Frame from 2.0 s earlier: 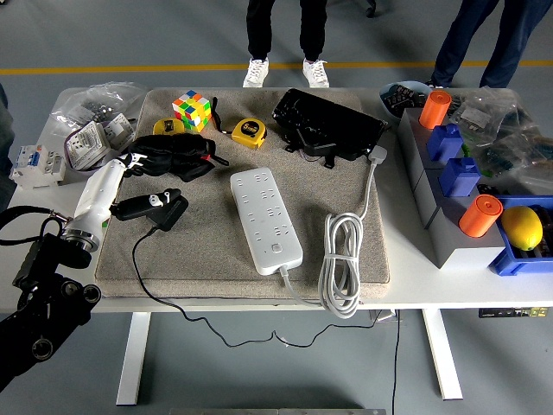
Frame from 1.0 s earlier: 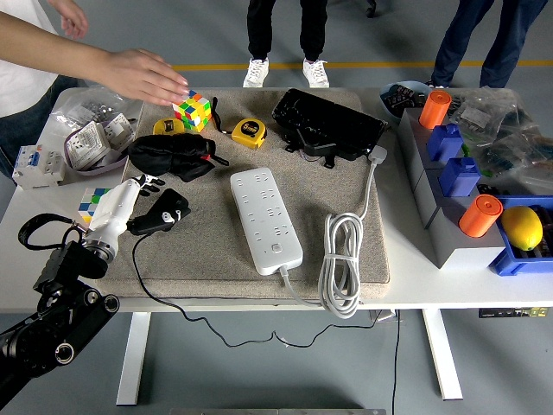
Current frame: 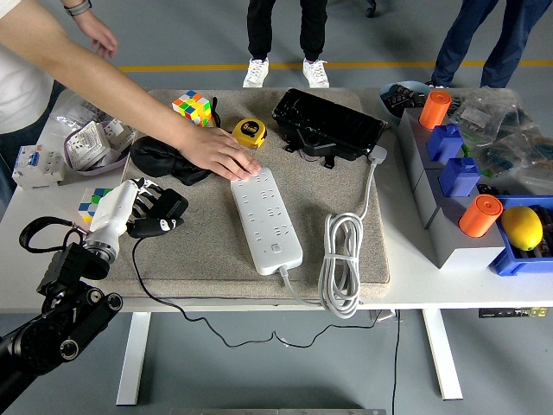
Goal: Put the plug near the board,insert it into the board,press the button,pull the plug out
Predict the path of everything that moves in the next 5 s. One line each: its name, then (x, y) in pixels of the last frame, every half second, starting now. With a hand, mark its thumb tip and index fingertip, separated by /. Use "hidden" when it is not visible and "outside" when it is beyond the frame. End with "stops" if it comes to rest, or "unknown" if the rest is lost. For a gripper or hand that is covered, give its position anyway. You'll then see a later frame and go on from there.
black power adapter plug: (167, 209) (168, 209) (172, 199) (211, 184) (244, 202) (246, 208) (241, 210) (237, 212) stops
white and black robot hand: (182, 221)/(166, 194) (182, 220)/(168, 194) (187, 209)/(172, 182) (225, 200)/(212, 169) (253, 219)/(247, 183) (254, 225)/(251, 190) (250, 227)/(247, 193) (246, 228)/(242, 194) (243, 229)/(240, 195) stops
human hand on the left: (94, 48)/(110, 57) (157, 87)/(184, 85) (162, 90)/(190, 87) stops

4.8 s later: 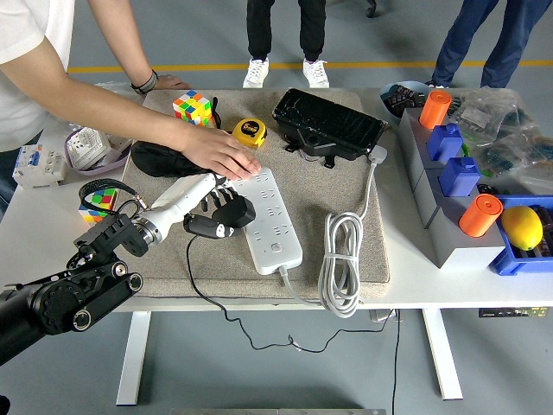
black power adapter plug: (234, 214) (234, 215) (233, 215) (233, 215) (232, 215) (232, 215) (232, 214) (237, 213) (242, 213) (244, 213) (247, 214)
white and black robot hand: (240, 231)/(236, 196) (245, 229)/(239, 195) (253, 216)/(245, 177) (257, 231)/(249, 187) (251, 239)/(249, 201) (248, 245)/(250, 213) (252, 247)/(252, 211) (262, 247)/(257, 210) (271, 248)/(265, 207) (276, 249)/(270, 207) (283, 250)/(277, 211)

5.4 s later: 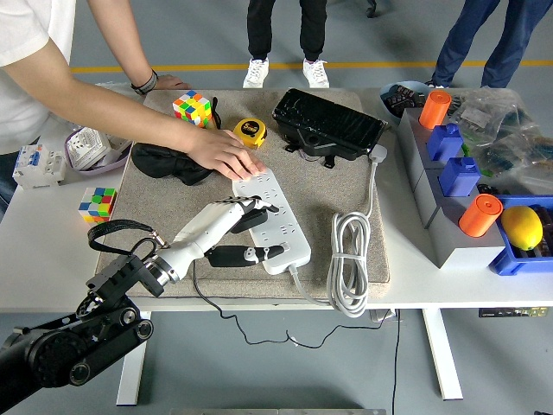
white and black robot hand: (284, 249)/(278, 209) (294, 233)/(289, 197) (299, 267)/(297, 221) (289, 286)/(297, 235) (276, 297)/(294, 245) (270, 297)/(289, 246) (265, 300)/(285, 246) (280, 279)/(295, 230) (293, 215)/(286, 184) (263, 183)/(256, 161) (244, 169)/(237, 148)

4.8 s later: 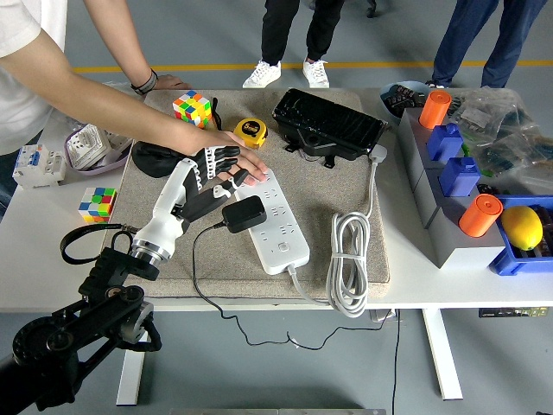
white and black robot hand: (246, 171)/(239, 150) (241, 167)/(234, 146) (250, 172)/(243, 150) (279, 205)/(276, 174) (281, 262)/(291, 224) (276, 284)/(289, 243) (273, 287)/(288, 247) (273, 286)/(288, 246) (281, 264)/(292, 221) (284, 225)/(283, 185) (274, 228)/(266, 180)

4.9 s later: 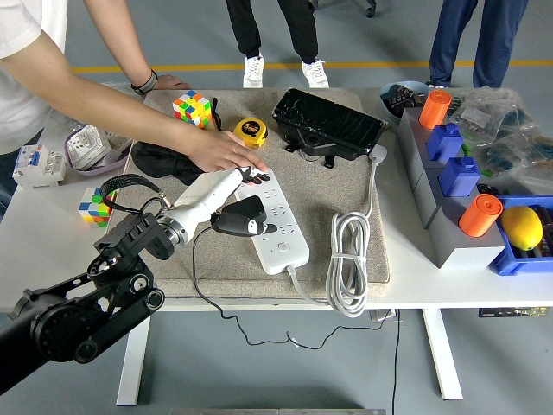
black power adapter plug: (245, 214) (245, 214) (245, 214) (245, 214) (244, 213) (243, 204) (227, 194) (200, 207) (189, 215) (188, 219) (186, 220)
white and black robot hand: (276, 228)/(269, 179) (264, 227)/(254, 182) (261, 231)/(251, 194) (260, 227)/(251, 195) (260, 225)/(251, 195) (259, 217)/(251, 187) (243, 207)/(234, 176) (217, 220)/(209, 190) (205, 228)/(198, 199) (202, 231)/(195, 201) (201, 229)/(192, 195)
human hand on the left: (162, 90)/(190, 87) (162, 90)/(190, 87) (162, 90)/(190, 87) (162, 90)/(190, 87) (162, 90)/(190, 87) (162, 90)/(190, 87) (162, 90)/(190, 87) (162, 90)/(190, 87) (161, 90)/(190, 86) (66, 61)/(75, 66) outside

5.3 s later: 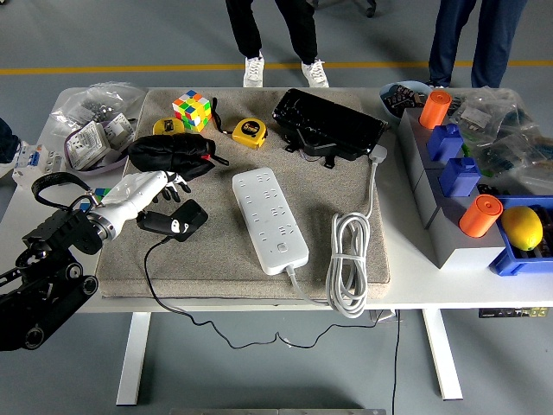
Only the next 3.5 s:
white and black robot hand: (200, 227)/(190, 192) (205, 186)/(185, 139) (175, 123)/(153, 91) (147, 104)/(123, 79) (138, 96)/(115, 74) (135, 96)/(113, 75) (129, 101)/(107, 82) (126, 105)/(105, 86)

